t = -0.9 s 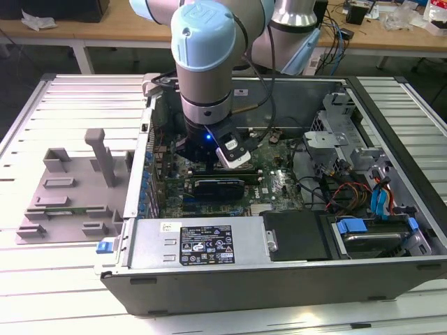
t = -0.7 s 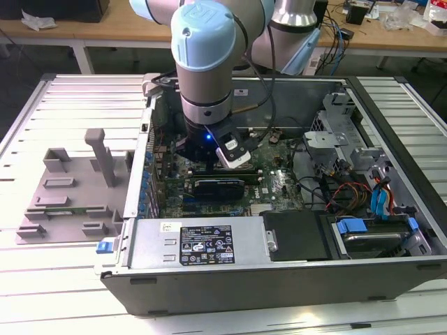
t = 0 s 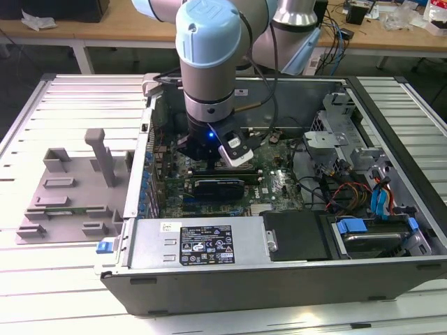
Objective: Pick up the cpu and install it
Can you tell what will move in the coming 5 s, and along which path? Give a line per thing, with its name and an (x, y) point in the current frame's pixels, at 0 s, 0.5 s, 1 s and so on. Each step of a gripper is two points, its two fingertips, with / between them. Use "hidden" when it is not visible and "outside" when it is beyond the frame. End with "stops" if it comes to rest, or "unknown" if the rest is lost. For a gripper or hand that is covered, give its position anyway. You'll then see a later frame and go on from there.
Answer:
gripper: (212, 167)/(212, 167) (213, 169)/(213, 169) (213, 170)/(213, 170) (213, 167)/(213, 167) (212, 167)/(212, 167) (210, 167)/(210, 167) (211, 164)/(210, 164) (212, 157)/(211, 157) (221, 158)/(220, 158) (227, 153)/(226, 153) (233, 152)/(233, 152)

